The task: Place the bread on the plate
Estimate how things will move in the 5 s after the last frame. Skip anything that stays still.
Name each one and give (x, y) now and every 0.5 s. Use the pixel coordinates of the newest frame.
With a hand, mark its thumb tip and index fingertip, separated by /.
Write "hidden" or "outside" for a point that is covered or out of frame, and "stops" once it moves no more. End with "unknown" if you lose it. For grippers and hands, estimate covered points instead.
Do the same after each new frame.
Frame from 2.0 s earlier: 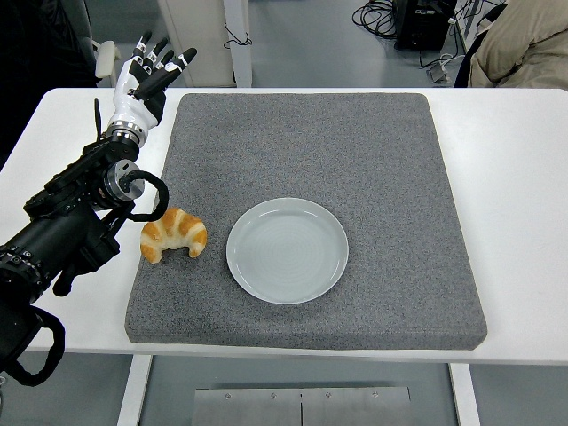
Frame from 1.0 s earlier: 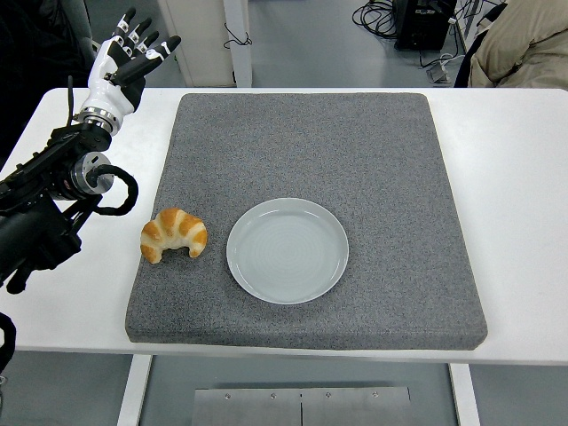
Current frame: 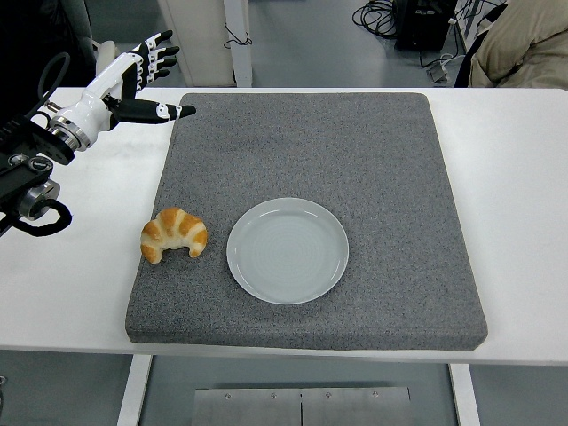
croissant bread: (174, 233) (174, 233) (174, 233) (174, 233) (174, 233) (174, 233) (175, 227) (177, 188) (175, 121) (194, 77) (269, 83)
white and black robot hand: (195, 110)/(171, 33) (188, 167)/(188, 80) (170, 218)/(186, 134) (165, 253)/(189, 173) (173, 253)/(193, 173) (179, 255)/(196, 178) (182, 244)/(198, 198) (186, 203)/(200, 170) (184, 138)/(200, 101) (204, 97)/(222, 56) (276, 105)/(301, 64)

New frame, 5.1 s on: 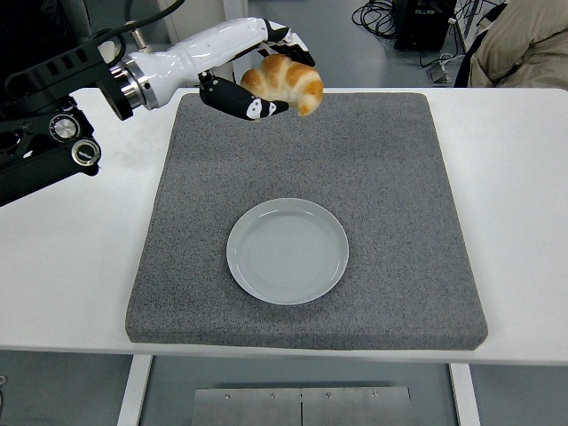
croissant bread: (282, 84) (305, 125) (298, 167) (292, 209) (292, 224) (293, 229) (292, 240) stops
white and black robot hand: (288, 106)/(314, 65) (308, 146)/(339, 111) (300, 186)/(330, 157) (294, 225)/(324, 201) (295, 238)/(324, 217) (296, 244)/(325, 222) (295, 254)/(323, 234) (293, 259)/(324, 235) (290, 268)/(335, 227) (292, 264)/(341, 202) (298, 238)/(335, 156)

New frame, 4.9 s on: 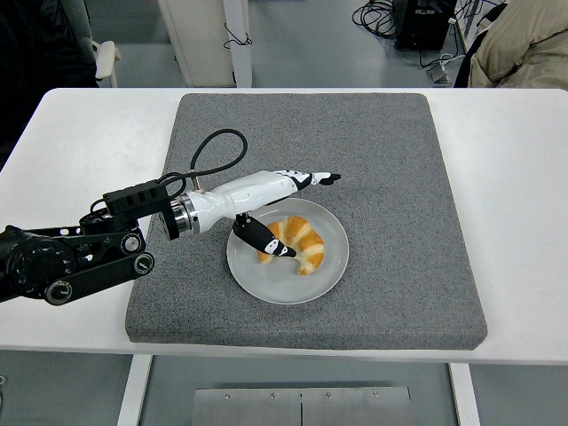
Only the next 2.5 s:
white and black robot hand: (296, 254)/(341, 177) (306, 192)/(320, 97) (282, 116)/(252, 36) (220, 69)/(170, 8) (197, 70)/(146, 38) (205, 65)/(157, 43)

